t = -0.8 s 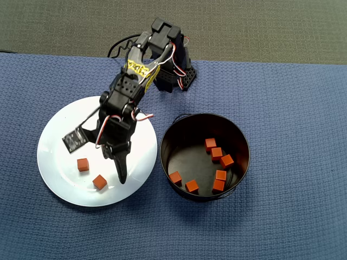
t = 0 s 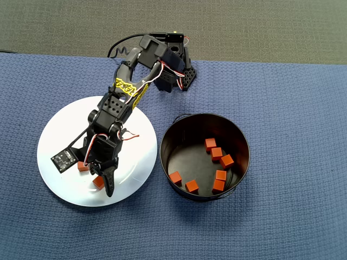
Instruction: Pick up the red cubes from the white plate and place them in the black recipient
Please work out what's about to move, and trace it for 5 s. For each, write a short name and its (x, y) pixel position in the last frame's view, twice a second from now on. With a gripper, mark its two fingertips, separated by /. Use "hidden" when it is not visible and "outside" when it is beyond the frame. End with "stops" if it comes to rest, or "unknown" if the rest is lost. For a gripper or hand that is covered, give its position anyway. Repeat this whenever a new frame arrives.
red cube: (100, 183) (98, 181) (97, 179) (96, 174) (129, 151) (166, 148) (191, 157) (217, 166) stops
gripper: (94, 178)/(105, 194) (89, 181)/(98, 192) (93, 180)/(100, 188) (93, 179)/(94, 181) (117, 152)/(118, 153) (189, 148)/(198, 151) (148, 153)/(165, 166) (95, 156)/(103, 173) (90, 159)/(92, 172) (88, 158)/(88, 170) (85, 159)/(85, 169)

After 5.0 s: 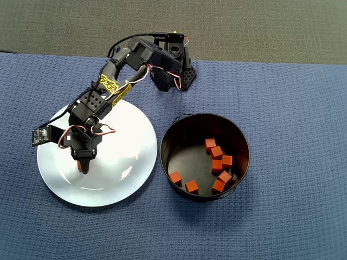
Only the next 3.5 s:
red cube: (83, 165) (82, 161) (94, 147) (144, 153) (183, 157) (180, 157) stops
red cube: (224, 177) (224, 177) (224, 177) (227, 173) (228, 170) stops
gripper: (85, 159)/(85, 169) (84, 160)/(84, 162) (91, 149)/(91, 151) (177, 145)/(178, 146) (202, 141)/(215, 149) (143, 117)/(144, 121) (129, 120)/(129, 121) (157, 122)/(157, 122)

